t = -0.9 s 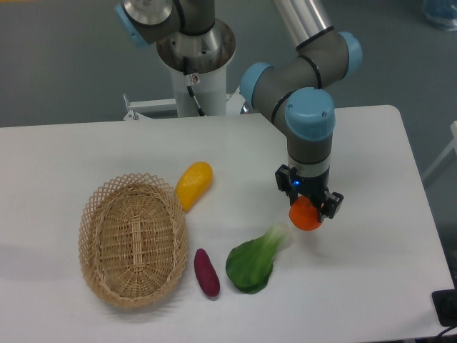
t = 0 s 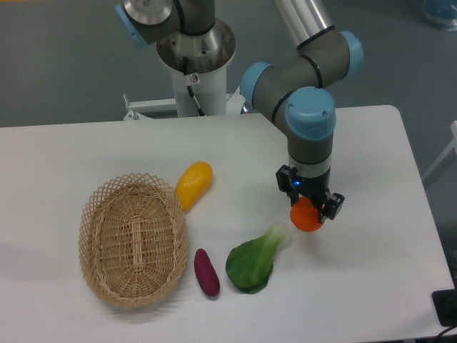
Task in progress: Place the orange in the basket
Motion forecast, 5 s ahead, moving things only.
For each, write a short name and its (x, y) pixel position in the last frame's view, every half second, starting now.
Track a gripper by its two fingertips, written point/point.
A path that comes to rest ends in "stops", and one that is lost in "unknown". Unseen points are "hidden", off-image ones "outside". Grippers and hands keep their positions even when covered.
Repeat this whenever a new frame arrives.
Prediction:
orange: (306, 214) (279, 225) (251, 236) (204, 249) (165, 256) (140, 261) (126, 266) stops
gripper: (318, 218)/(298, 206) (304, 222)/(285, 210) (266, 236)/(246, 225) (218, 249)/(199, 238) (174, 259)/(158, 245) (147, 266)/(131, 252) (137, 270)/(112, 246) (175, 266)/(144, 245) (264, 254)/(225, 241) (329, 230)/(289, 215) (339, 219)/(302, 200)

